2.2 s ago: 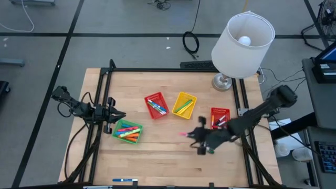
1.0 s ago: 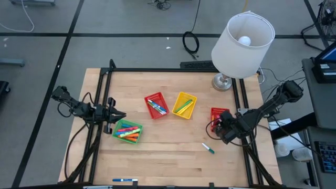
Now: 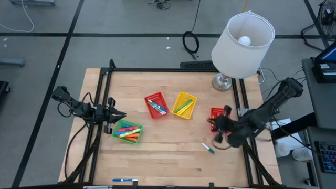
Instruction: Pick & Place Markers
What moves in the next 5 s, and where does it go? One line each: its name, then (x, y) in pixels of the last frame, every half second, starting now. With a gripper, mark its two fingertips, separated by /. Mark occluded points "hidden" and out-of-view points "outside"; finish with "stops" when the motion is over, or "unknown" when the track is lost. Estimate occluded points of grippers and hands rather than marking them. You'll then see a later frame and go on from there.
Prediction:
robot's left gripper: (126, 114)/(126, 116) (126, 114)/(126, 116) (126, 114)/(126, 116) (127, 114)/(126, 116) (127, 117)/(127, 118) (132, 142)/(132, 142) (127, 169)/(127, 171) (121, 177)/(120, 187) (123, 175)/(122, 184) (123, 174)/(122, 177) (123, 176)/(122, 177)
robot's right gripper: (208, 119)/(208, 118) (223, 124)/(223, 124) (226, 117)/(226, 117) (222, 121)/(222, 121) stops

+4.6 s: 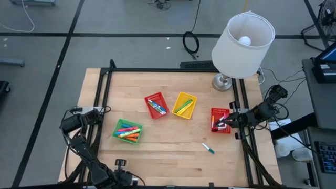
blue marker: (125, 180) (125, 180) (136, 153) (147, 124) (156, 107) (159, 106) stops
robot's left gripper: (123, 174)/(122, 176) (123, 176)/(123, 177) (130, 168)/(130, 169) (147, 125)/(147, 126) (147, 101)/(147, 102) (152, 100)/(152, 100) (155, 101)/(154, 102) (156, 99)/(154, 102) (132, 111)/(132, 111) (124, 107)/(124, 107) (130, 110)/(130, 111)

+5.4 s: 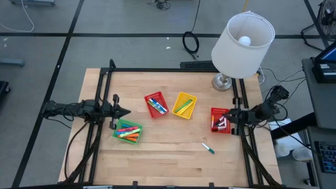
green-capped white marker: (208, 149) hidden hidden hidden hidden hidden hidden hidden (204, 141) (209, 141) (212, 124)
robot's right gripper: (221, 117)/(221, 117) (212, 113)/(212, 113) (193, 139)/(193, 139) (201, 143)/(203, 141) (206, 146)/(212, 140) (207, 150)/(212, 145) (210, 150)/(213, 147) (209, 151)/(210, 150) (203, 141)/(204, 140) (209, 144)/(209, 143) (213, 122)/(213, 121)

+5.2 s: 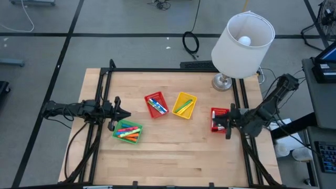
green-capped white marker: (214, 118) (219, 119) (221, 120) hidden (219, 124) stops
robot's left gripper: (131, 114)/(131, 116) (131, 114)/(131, 116) (131, 114)/(131, 116) (131, 113)/(130, 115) (126, 99)/(126, 99) (129, 103)/(129, 103) (131, 111)/(131, 111) stops
robot's right gripper: (213, 119)/(213, 118) (220, 121)/(220, 121) (220, 124)/(222, 122) (212, 122)/(213, 118) (217, 114)/(217, 114) (215, 113)/(215, 113) (212, 115)/(212, 115) stops

